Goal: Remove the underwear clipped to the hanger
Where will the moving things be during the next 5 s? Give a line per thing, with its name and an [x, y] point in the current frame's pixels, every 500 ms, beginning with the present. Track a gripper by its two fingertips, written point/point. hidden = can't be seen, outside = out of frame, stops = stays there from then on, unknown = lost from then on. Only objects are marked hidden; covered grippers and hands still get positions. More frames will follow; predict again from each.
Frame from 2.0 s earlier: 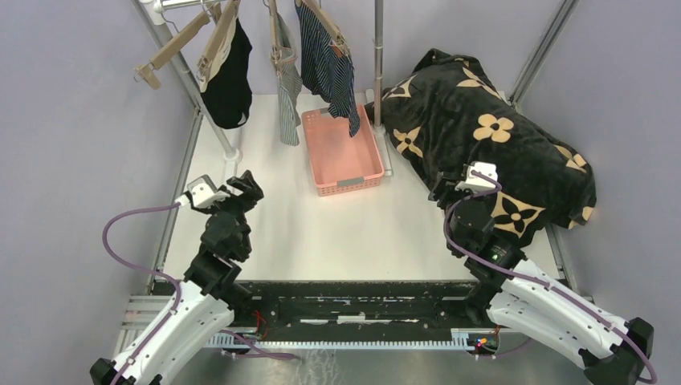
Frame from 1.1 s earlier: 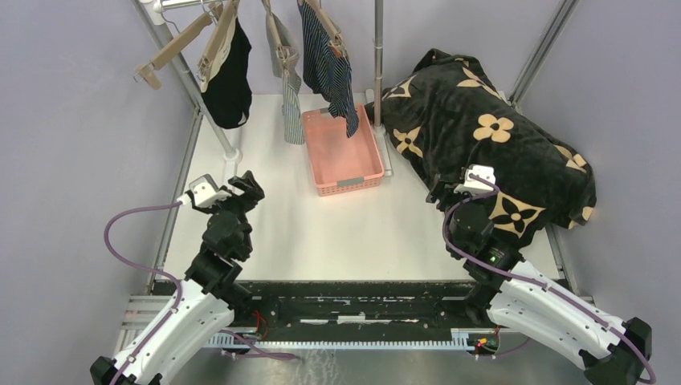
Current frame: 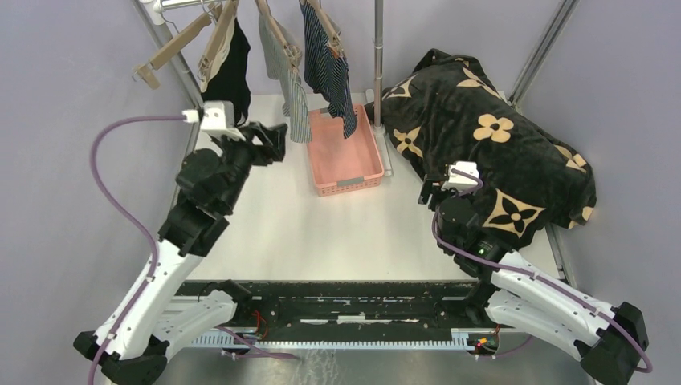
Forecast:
black underwear with cream waistband: [226, 75] [225, 76] [225, 76] [224, 76] [226, 75] [223, 77] [227, 72] [231, 63] [231, 61] [225, 62] [244, 121]
wooden clip hanger: [217, 39] [219, 39] [219, 38] [219, 37] [220, 36] [219, 37] [219, 33] [214, 29] [217, 26] [211, 34] [233, 93]
robot's left gripper: [259, 124]/[285, 124] [209, 52]/[248, 42] [172, 38]/[206, 30] [194, 48]/[223, 43] [189, 40]/[216, 35] [189, 35]/[212, 31] [201, 40]/[216, 38] [213, 41]/[215, 41] [216, 37]/[217, 36] [210, 35]/[211, 35] [231, 98]/[233, 98]
robot's right gripper: [428, 176]/[456, 179] [427, 174]/[455, 176] [424, 175]/[451, 176] [415, 178]/[441, 177] [404, 182]/[429, 178] [403, 182]/[428, 178] stops

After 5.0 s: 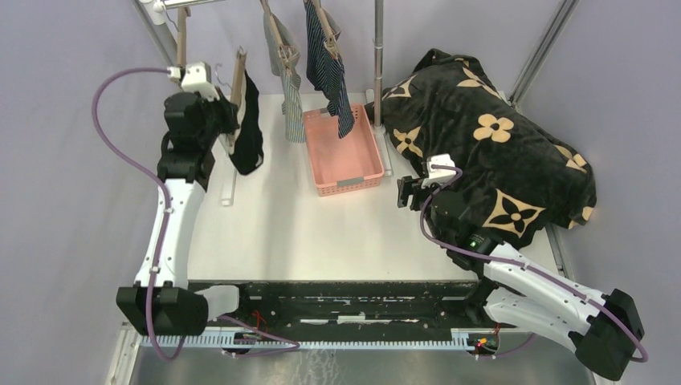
black underwear with cream waistband: [246, 126] [281, 180] [314, 203] [340, 213] [350, 210] [358, 209] [365, 208] [358, 208] [319, 242] [343, 223] [348, 216]
wooden clip hanger: [235, 98] [281, 148] [322, 190] [344, 199] [346, 194] [347, 190] [349, 189] [351, 183] [357, 171] [359, 159] [364, 145]
robot's left gripper: [234, 106]/[235, 106] [278, 157]/[280, 157] [314, 195]/[315, 196] [335, 201]/[335, 202] [334, 197]/[334, 197] [334, 198]/[334, 199] [335, 196]/[336, 197] [338, 195]/[338, 196] [340, 182]/[340, 183] [339, 175]/[340, 176] [348, 166]/[349, 167]
robot's right gripper: [399, 179]/[425, 175] [380, 161]/[410, 151] [381, 148]/[408, 137] [370, 163]/[384, 147] [373, 170]/[382, 152] [379, 155]/[381, 151] [379, 153]/[382, 145] [381, 144]/[382, 141] [377, 162]/[382, 145] [387, 148]/[397, 134] [379, 139]/[382, 128]

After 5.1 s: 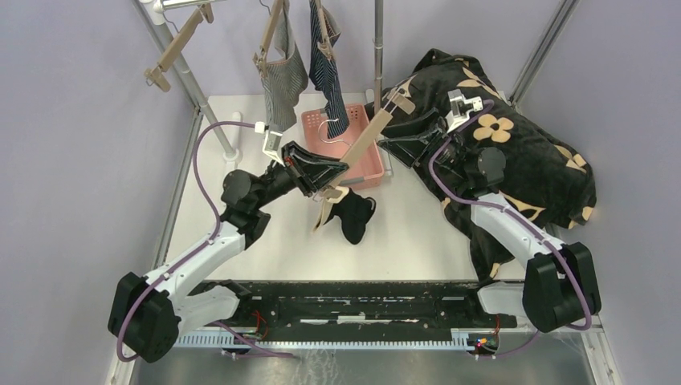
black underwear with cream waistband: [349, 215] [346, 215] [364, 221] [362, 218] [369, 217] [371, 217] [373, 229] [373, 244] stops
wooden clip hanger: [365, 141] [366, 134] [379, 148] [381, 146] [385, 146] [386, 147] [386, 147] [386, 147] [386, 147] [383, 146] [328, 117]
robot's left gripper: [347, 162]/[347, 163] [348, 155]/[348, 156] [363, 168]/[363, 169] [365, 167]/[365, 168] [361, 167]/[364, 176] [356, 171]/[365, 189] [360, 184]/[361, 186] [358, 175]/[362, 183] [359, 172]/[364, 180] [367, 183]/[367, 183] [339, 171]/[339, 171]
robot's right gripper: [380, 140]/[382, 129] [382, 144]/[384, 130] [376, 143]/[378, 133] [377, 139]/[377, 139] [381, 141]/[381, 141] [382, 142]/[382, 142] [382, 142]/[382, 142] [382, 142]/[382, 142] [382, 142]/[382, 142] [381, 143]/[381, 143] [380, 158]/[389, 142]

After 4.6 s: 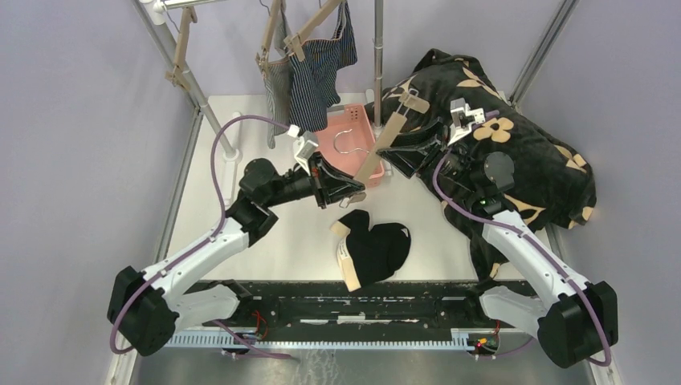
wooden clip hanger: [381, 146] [308, 107] [233, 83] [218, 55] [216, 48] [225, 66] [236, 49] [207, 31] [215, 21] [215, 17] [214, 16]
robot's left gripper: [364, 183]/[364, 183] [310, 153]/[310, 153] [245, 133]/[245, 133] [222, 106]/[222, 106] [224, 79]/[224, 79] [230, 108]/[230, 108] [237, 91]/[237, 91] [212, 66]/[212, 66] [224, 46]/[224, 46] [217, 36]/[217, 36] [221, 39]/[222, 39]
robot's right gripper: [380, 149]/[384, 138] [383, 163]/[392, 147] [383, 167]/[394, 153] [387, 170]/[400, 155] [393, 170]/[407, 154] [391, 170]/[406, 156] [397, 174]/[413, 158] [399, 178]/[414, 162] [397, 176]/[412, 160] stops

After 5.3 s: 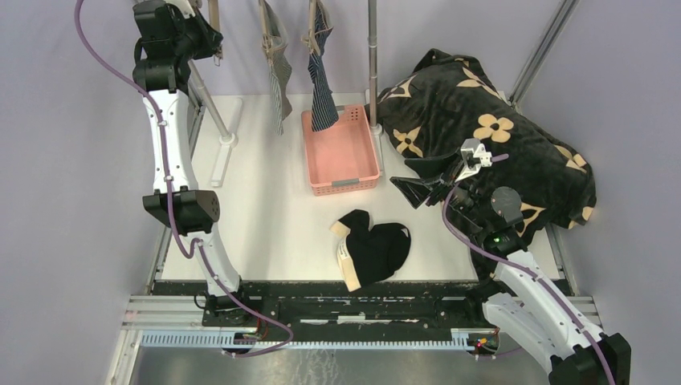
black underwear with cream waistband: [372, 249] [372, 249] [372, 249] [372, 249] [372, 249] [372, 249] [372, 249] [368, 246] [356, 217] [347, 169] [346, 145]
wooden clip hanger: [214, 15] [212, 14] [214, 19] [213, 22] [209, 23] [209, 24] [210, 24] [210, 24] [209, 23] [208, 24] [204, 25]
robot's left gripper: [218, 36]/[220, 35] [216, 34]/[223, 32] [203, 48]/[221, 44] [203, 113]/[233, 105] [197, 159]/[225, 146] [196, 184]/[219, 166] [204, 182]/[227, 166] [204, 180]/[228, 164] [222, 166]/[247, 154] [247, 148]/[276, 142] [240, 114]/[274, 108]
robot's right gripper: [392, 176]/[405, 160] [392, 178]/[404, 161] [389, 180]/[399, 163] [387, 182]/[398, 164] [386, 184]/[396, 166] [359, 201]/[372, 192] [355, 241]/[372, 230] [360, 247]/[360, 247] [342, 195]/[342, 195] [342, 145]/[342, 145] [341, 134]/[341, 134]

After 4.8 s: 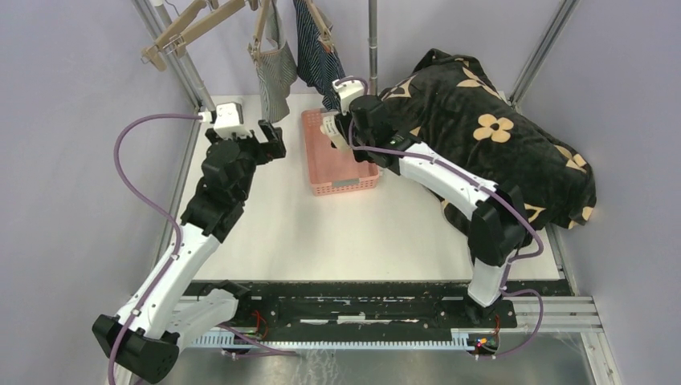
black underwear with cream waistband: [349, 138] [338, 158] [336, 163] [336, 166] [336, 167] stops
grey striped underwear: [276, 67] [274, 71] [277, 69] [278, 66] [277, 65] [275, 61] [272, 57] [273, 57] [270, 62] [267, 92] [267, 129]
wooden clip hanger: [261, 22] [262, 22] [263, 22] [266, 22] [266, 20] [262, 17] [257, 15] [256, 16] [251, 23] [250, 61] [247, 100]
robot's left gripper: [245, 133]/[277, 128] [236, 65]/[273, 57] [231, 32]/[259, 25] [235, 26]/[261, 20] [246, 29]/[270, 24] [253, 30]/[267, 27] [260, 25]/[261, 25] [261, 25]/[261, 25] [250, 27]/[250, 27] [247, 71]/[247, 71] [244, 125]/[244, 125]
robot's right gripper: [346, 123]/[346, 123] [335, 148]/[335, 148] [334, 163]/[337, 161] [327, 172]/[329, 170] [326, 174]/[328, 173] [320, 180]/[338, 167] [321, 181]/[342, 165] [326, 181]/[348, 166] [327, 182]/[349, 167] [329, 181]/[352, 166] [332, 164]/[356, 148]

